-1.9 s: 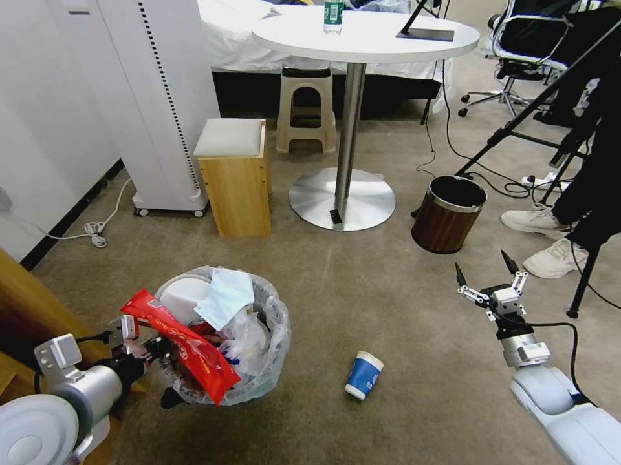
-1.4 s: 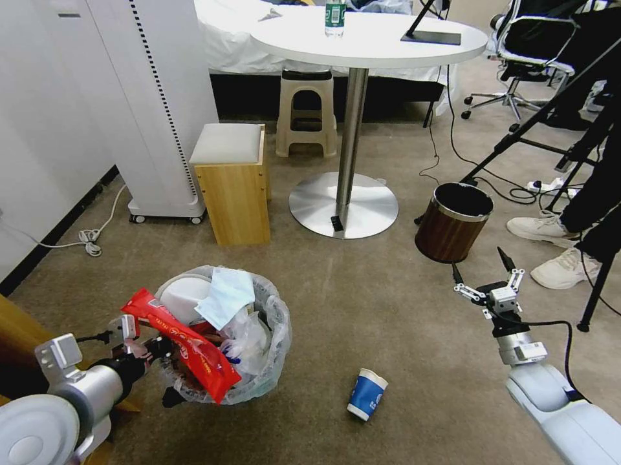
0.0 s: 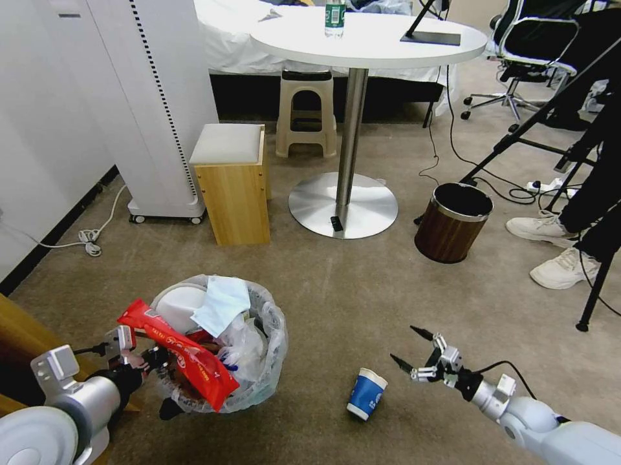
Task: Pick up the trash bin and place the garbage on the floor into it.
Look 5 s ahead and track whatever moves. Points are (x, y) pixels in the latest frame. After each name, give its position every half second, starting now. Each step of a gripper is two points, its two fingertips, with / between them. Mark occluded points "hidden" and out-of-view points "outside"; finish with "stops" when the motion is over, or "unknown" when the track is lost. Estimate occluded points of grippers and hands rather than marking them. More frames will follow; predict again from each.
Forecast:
blue and white paper cup: (367, 394) (367, 394) (367, 394) (367, 394) (367, 394) (363, 395) (356, 391) (359, 376) (364, 365) (376, 331) (369, 294)
trash bin with plastic liner: (216, 347) (217, 351) (217, 349) (218, 348) (216, 346) (215, 344) (216, 345) (217, 345) (219, 348) (222, 352) (227, 359)
robot's left gripper: (180, 340)/(180, 339) (179, 345)/(180, 345) (179, 344)/(180, 344) (180, 343)/(180, 343) (179, 340)/(180, 340) (177, 339)/(177, 339) (177, 339)/(177, 339) (179, 339)/(179, 339) (180, 342)/(180, 342) (184, 344)/(184, 344) (189, 352)/(189, 352)
robot's right gripper: (412, 326)/(392, 354) (413, 359)/(394, 387) (423, 375)/(405, 404) (415, 383)/(398, 409) (394, 381)/(379, 405) (378, 383)/(365, 405) (371, 386)/(363, 400) (368, 391)/(368, 392) (370, 386)/(370, 386) (386, 350)/(386, 350) (386, 304)/(386, 304)

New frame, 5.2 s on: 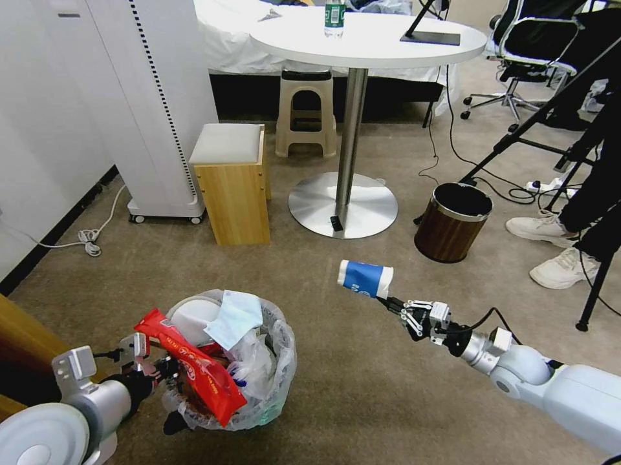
blue and white paper cup: (366, 279) (324, 280) (284, 287) (262, 295) (248, 307) (244, 315) (245, 312) (243, 310) (240, 309) (233, 310) (225, 309)
trash bin with plastic liner: (229, 361) (227, 355) (228, 351) (232, 350) (237, 352) (240, 353) (240, 353) (238, 352) (238, 354) (230, 354) (223, 354)
robot's left gripper: (190, 354)/(190, 353) (190, 349)/(190, 349) (191, 344)/(191, 344) (194, 343)/(194, 343) (197, 344)/(197, 343) (205, 345)/(205, 345) (205, 343)/(205, 343) (199, 342)/(199, 342) (200, 347)/(200, 347) (192, 347)/(192, 347) (185, 348)/(185, 348)
robot's right gripper: (378, 298)/(378, 299) (344, 302)/(344, 303) (307, 309)/(307, 309) (288, 317)/(288, 317) (267, 329)/(267, 329) (265, 338)/(265, 338) (267, 332)/(261, 349) (275, 322)/(259, 369) (284, 303)/(266, 353) (305, 294)/(286, 342) (341, 279)/(321, 324)

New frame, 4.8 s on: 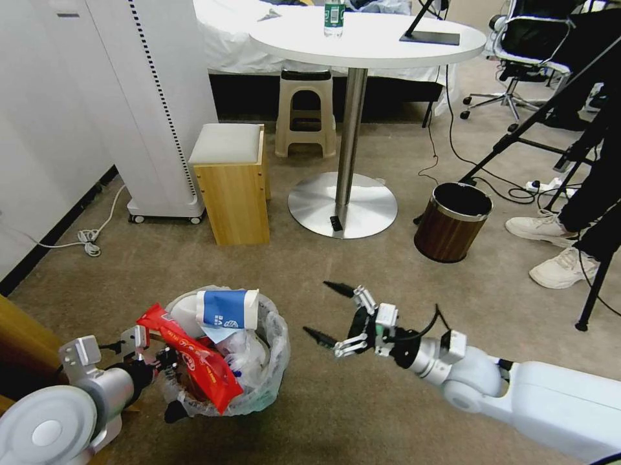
blue and white paper cup: (228, 309) (220, 308) (226, 310) (231, 312) (236, 311) (245, 310) (254, 305) (253, 302) (249, 305) stops
trash bin with plastic liner: (225, 354) (220, 356) (227, 359) (234, 362) (238, 363) (243, 364) stops
robot's left gripper: (188, 347)/(188, 347) (183, 351)/(183, 351) (197, 359)/(197, 359) (203, 362)/(203, 362) (204, 362)/(205, 362) (200, 366)/(214, 356) (185, 370)/(215, 350) (186, 371)/(216, 351) (185, 378)/(216, 356) (180, 380)/(215, 357) (170, 380)/(207, 357)
robot's right gripper: (326, 285)/(306, 330) (357, 279)/(337, 322) (373, 286)/(352, 328) (376, 289)/(354, 332) (372, 289)/(351, 331) (368, 291)/(348, 334) (366, 292)/(345, 335) (361, 291)/(340, 335) (359, 294)/(339, 338) (351, 296)/(331, 340) (346, 298)/(326, 343)

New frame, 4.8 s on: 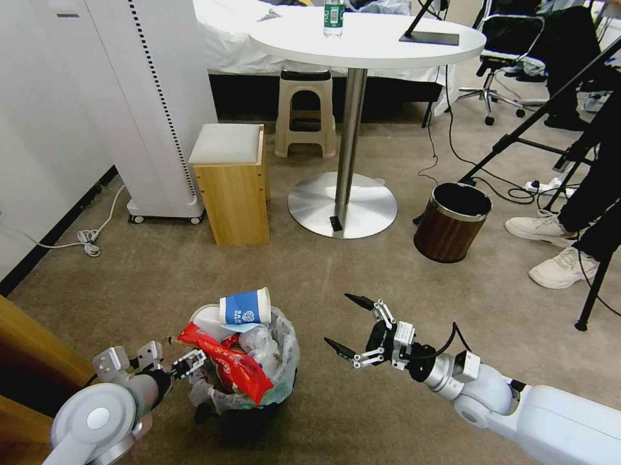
robot's left gripper: (174, 377)/(210, 354) (162, 386)/(200, 362) (152, 384)/(192, 358) (147, 381)/(187, 355) (132, 366)/(174, 341) (126, 355)/(169, 332) (123, 339)/(166, 318) (122, 329)/(167, 312) (115, 313)/(162, 300) (112, 306)/(162, 295) (110, 301)/(162, 292)
robot's right gripper: (347, 296)/(327, 341) (342, 300)/(323, 345) (338, 300)/(319, 346) (340, 298)/(321, 344) (352, 280)/(331, 322) (369, 261)/(343, 296) (408, 218)/(374, 243) (447, 191)/(406, 211) (510, 166)/(459, 179) (542, 182)/(488, 184) (586, 207)/(527, 203)

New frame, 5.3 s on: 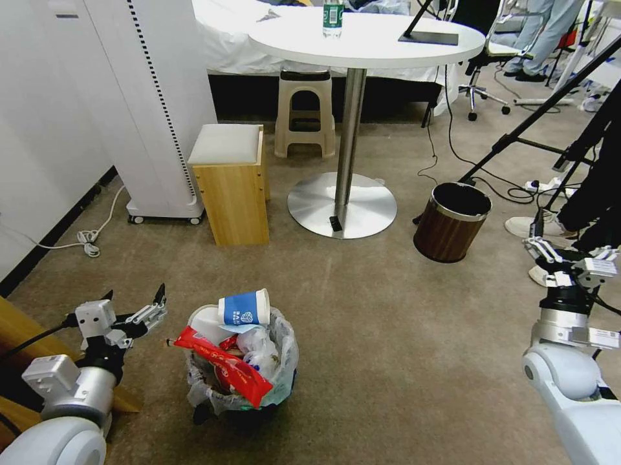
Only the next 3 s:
robot's left gripper: (114, 296)/(166, 288) (119, 293)/(171, 291) (124, 281)/(180, 282) (133, 277)/(189, 282) (130, 272)/(187, 278) stops
robot's right gripper: (604, 217)/(542, 210) (598, 215)/(537, 208) (605, 208)/(539, 201) (618, 230)/(548, 219) outside/(560, 225) outside/(556, 225) outside/(556, 226)

